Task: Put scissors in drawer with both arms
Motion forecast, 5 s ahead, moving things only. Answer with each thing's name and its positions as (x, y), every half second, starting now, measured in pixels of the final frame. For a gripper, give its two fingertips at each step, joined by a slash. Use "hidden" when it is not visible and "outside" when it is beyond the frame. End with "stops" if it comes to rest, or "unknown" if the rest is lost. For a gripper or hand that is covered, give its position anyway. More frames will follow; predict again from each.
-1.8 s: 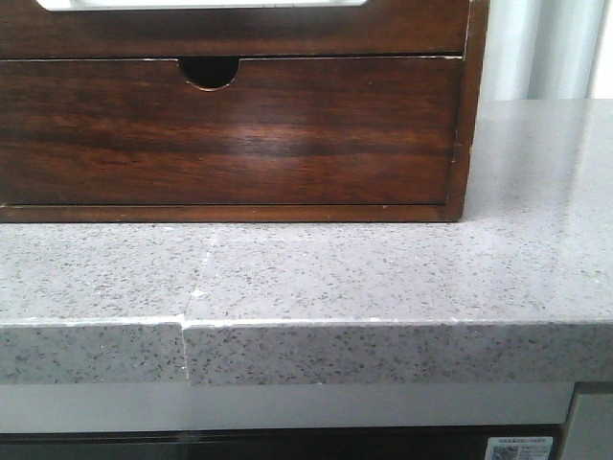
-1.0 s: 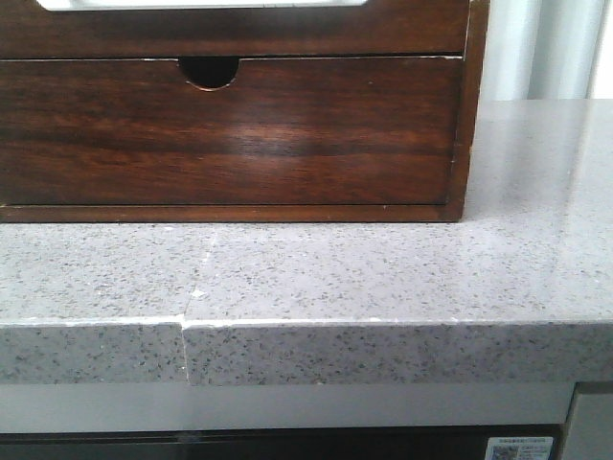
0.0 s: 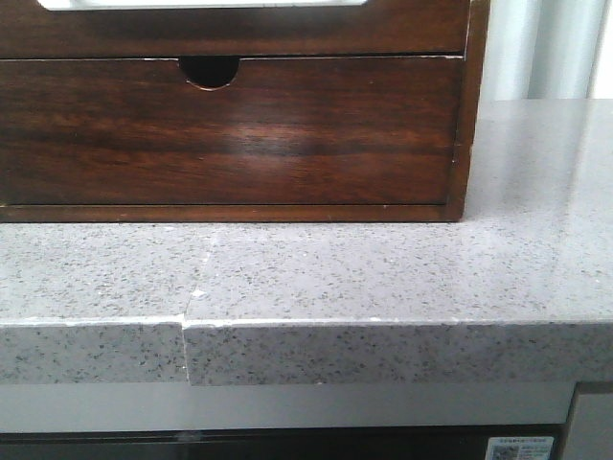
dark wooden drawer with white handle: (230, 28) (230, 28) (230, 28) (230, 28) (230, 28) (230, 28) (230, 28) (230, 28) (230, 28) (235, 30) (243, 34)
left gripper: outside outside outside outside outside outside outside (55, 21)/(40, 3) (74, 22)/(59, 3) outside outside

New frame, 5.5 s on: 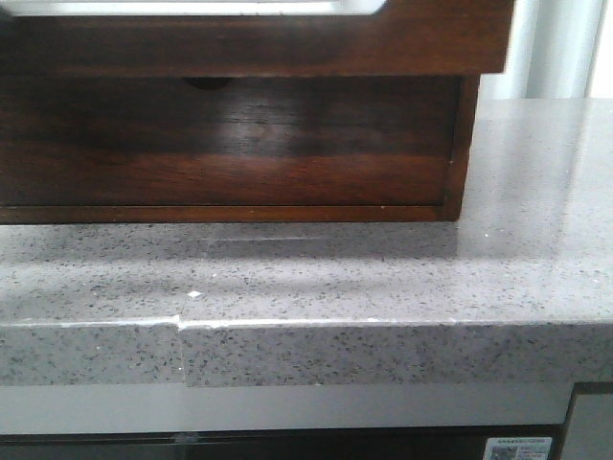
dark wooden drawer with white handle: (251, 38) (256, 40) (261, 42) stops

